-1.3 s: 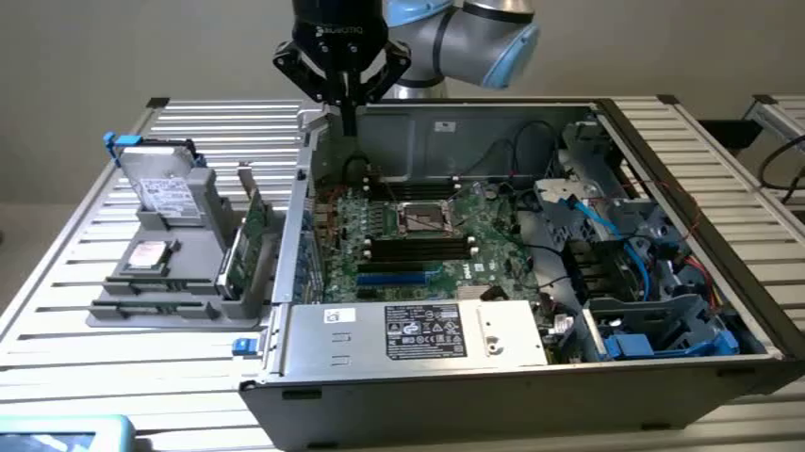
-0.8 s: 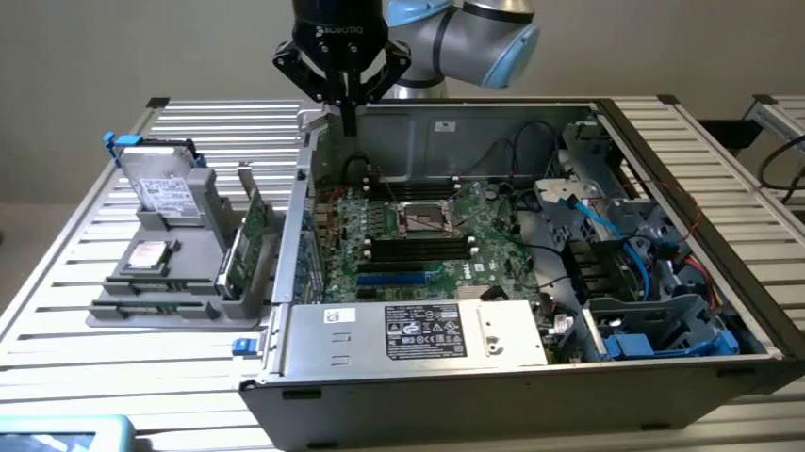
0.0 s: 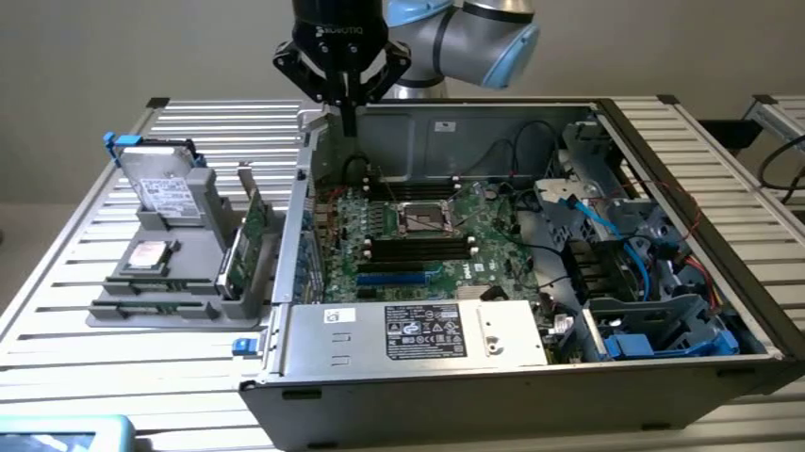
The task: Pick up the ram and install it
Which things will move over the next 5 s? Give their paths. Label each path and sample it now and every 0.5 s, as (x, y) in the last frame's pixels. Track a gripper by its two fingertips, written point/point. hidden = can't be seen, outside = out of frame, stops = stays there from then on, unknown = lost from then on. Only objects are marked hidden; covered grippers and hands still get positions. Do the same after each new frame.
gripper: (351, 132)/(350, 132) (350, 138)/(349, 138) (336, 142)/(336, 142) (319, 146)/(319, 146) (305, 152)/(305, 152) (289, 157)/(289, 157) (272, 163)/(272, 163) (256, 170)/(255, 170) (241, 179)/(241, 179) (230, 191)/(230, 191) (216, 198)/(216, 198)

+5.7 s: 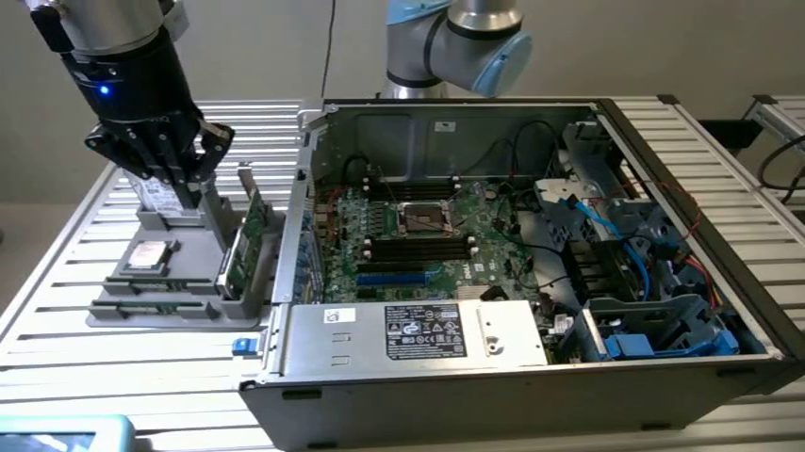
gripper: (194, 203)/(193, 203) (178, 208)/(177, 208) (163, 214)/(163, 214) (151, 221)/(150, 221) (141, 226)/(141, 226) (133, 230)/(132, 230) (125, 232)/(124, 232) stops

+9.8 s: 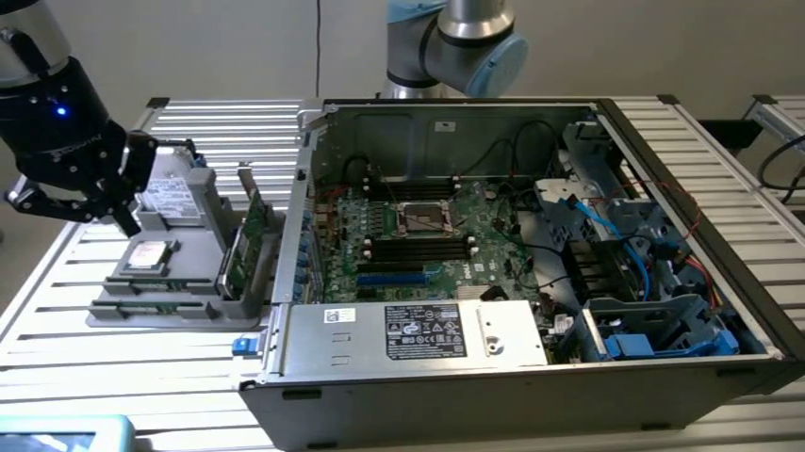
gripper: (130, 232)/(130, 232) (131, 232)/(130, 232) (131, 232)/(130, 232) (131, 231)/(131, 232) (132, 231)/(132, 231) (132, 230)/(132, 230) (132, 230)/(132, 230) (132, 230)/(132, 230) (135, 229)/(131, 234) (141, 227)/(128, 245) (142, 235)/(129, 254)

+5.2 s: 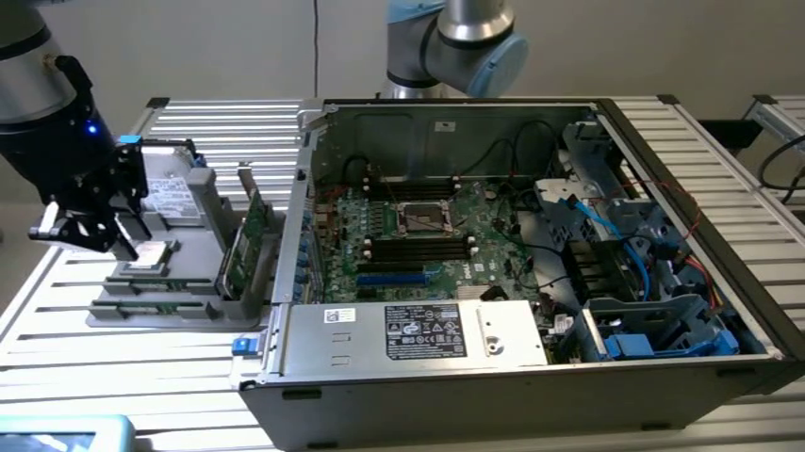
gripper: (141, 240)/(128, 259) (140, 250)/(128, 269) (143, 255)/(132, 274) (145, 261)/(134, 280) (148, 266)/(138, 285) (153, 271)/(143, 290) (156, 276)/(146, 295) (159, 282)/(149, 301) (161, 287)/(152, 306) (164, 291)/(155, 310) (166, 293)/(156, 312)

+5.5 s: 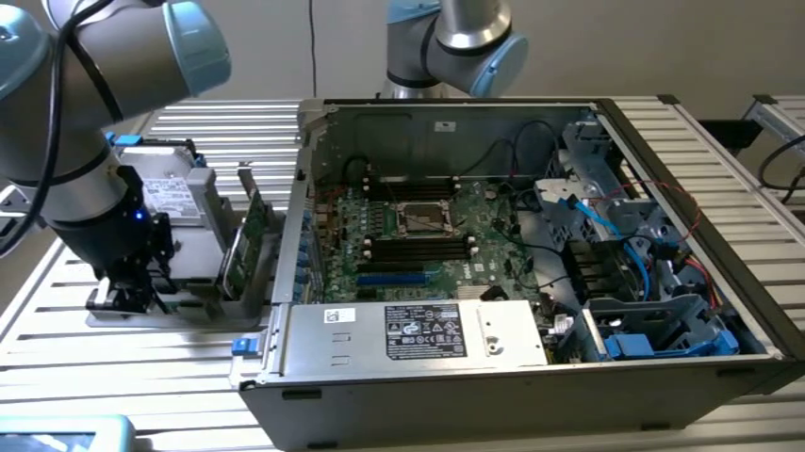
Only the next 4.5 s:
green RAM stick: (152, 310) (153, 309) (153, 309) (153, 308) (152, 306) (145, 298) (138, 289) (130, 280) (122, 270) (113, 260)
gripper: (167, 295)/(158, 314) (168, 295)/(159, 314) (168, 296)/(159, 315) (168, 297)/(160, 315) (165, 304)/(163, 308) (160, 299)/(159, 302) (153, 289)/(152, 291) (145, 278)/(144, 280) (136, 266)/(135, 269) (128, 256)/(127, 259)

